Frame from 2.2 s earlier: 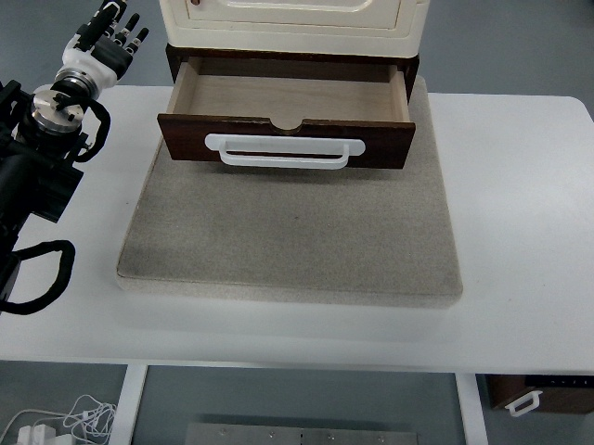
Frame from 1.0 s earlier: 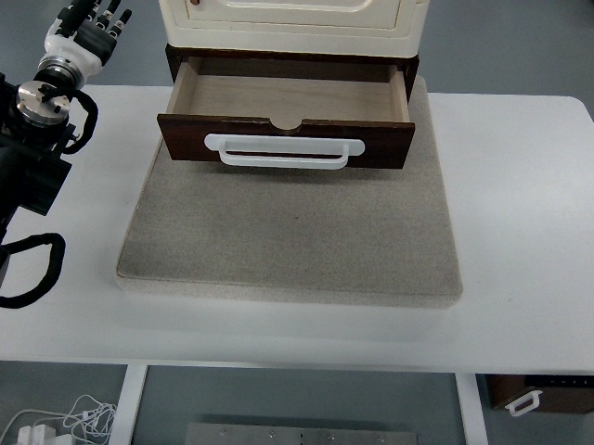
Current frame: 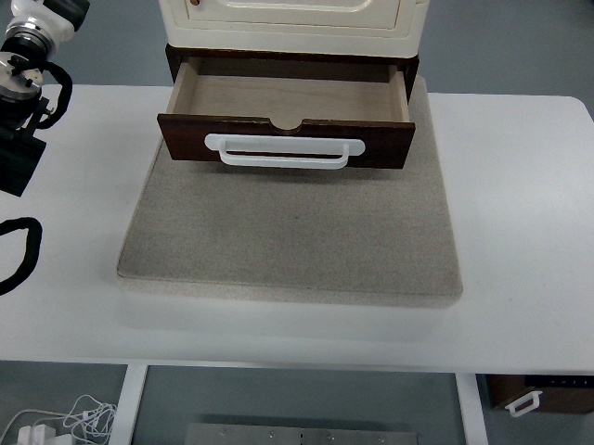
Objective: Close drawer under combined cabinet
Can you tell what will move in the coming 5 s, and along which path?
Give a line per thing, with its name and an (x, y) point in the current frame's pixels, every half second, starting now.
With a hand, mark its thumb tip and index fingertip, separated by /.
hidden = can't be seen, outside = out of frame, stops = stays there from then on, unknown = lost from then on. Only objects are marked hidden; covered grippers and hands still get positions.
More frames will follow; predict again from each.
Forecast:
black and white robot hand: (45, 0)/(65, 0) outside outside outside (97, 17)/(82, 0) (295, 56)/(300, 1) (392, 160)/(435, 86) (340, 286)/(422, 220) (298, 286)/(366, 232) (286, 273)/(344, 224) (290, 253)/(341, 204)

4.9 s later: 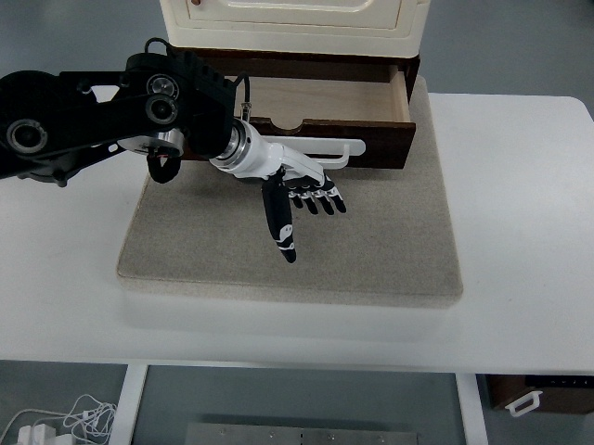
black and white robot hand: (291, 260)/(343, 210) (287, 234)/(333, 184) (287, 203)/(324, 153) (289, 194)/(325, 143) (290, 186)/(326, 134) (292, 177)/(327, 124) (358, 105)/(410, 32) outside outside outside outside

